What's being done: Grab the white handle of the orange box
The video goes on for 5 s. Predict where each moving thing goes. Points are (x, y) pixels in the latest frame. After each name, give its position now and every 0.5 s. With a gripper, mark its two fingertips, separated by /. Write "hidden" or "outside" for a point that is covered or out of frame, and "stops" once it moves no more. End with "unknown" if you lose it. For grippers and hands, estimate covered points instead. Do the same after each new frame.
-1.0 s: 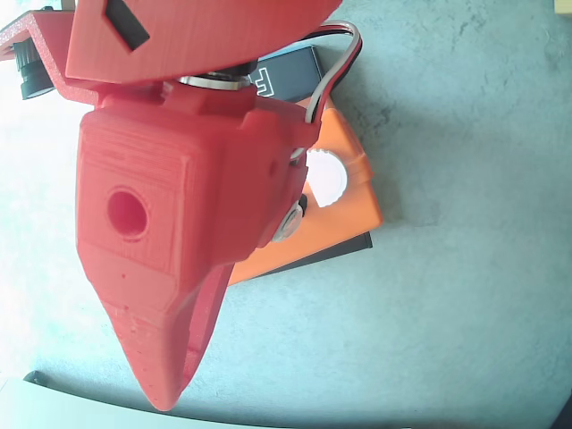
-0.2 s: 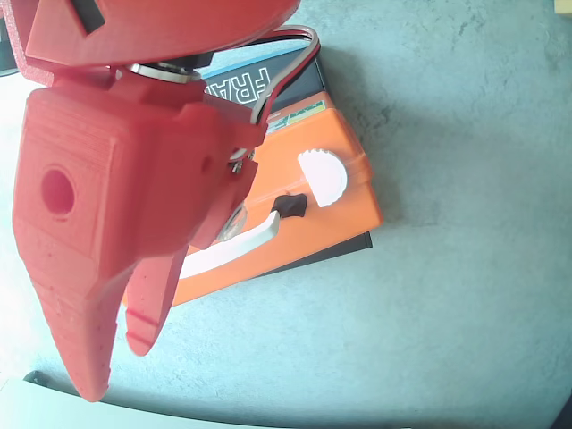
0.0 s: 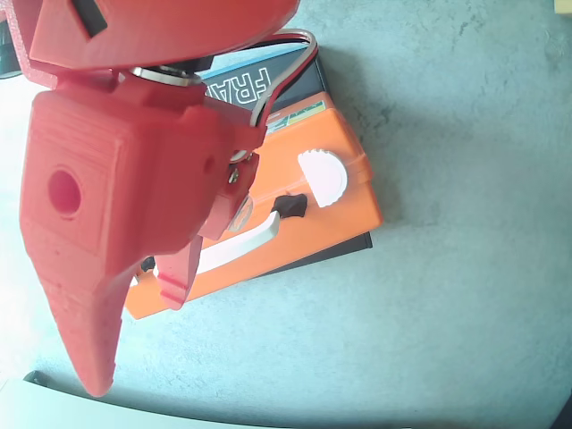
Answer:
orange box with white handle: (234, 211) (234, 211) (234, 211) (234, 211) (234, 211) (234, 211) (234, 211) (234, 211) (240, 212) (253, 213) (276, 255)
red robot gripper: (97, 395)/(175, 308) (144, 372)/(199, 302) (165, 322)/(202, 259) (177, 296)/(208, 237) (213, 295)/(228, 234) (238, 291)/(240, 231) (275, 305)/(266, 241) (257, 302)/(253, 242) (252, 301)/(253, 250) (266, 303)/(271, 266) (270, 354)/(278, 327)

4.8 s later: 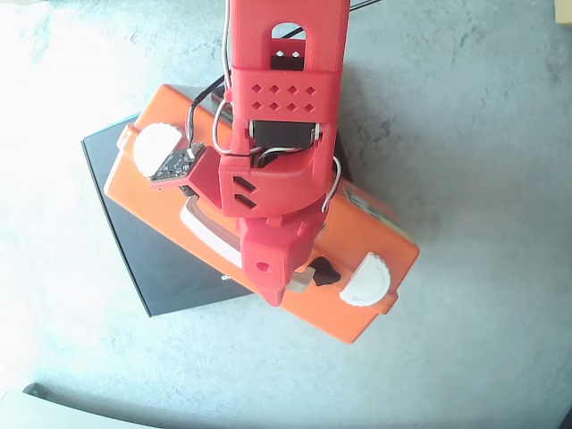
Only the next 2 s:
orange box with white handle: (261, 214) (298, 316) (300, 321) (302, 323) (304, 317)
red robot gripper: (274, 305)/(282, 275) (265, 427)/(273, 405) outside outside outside

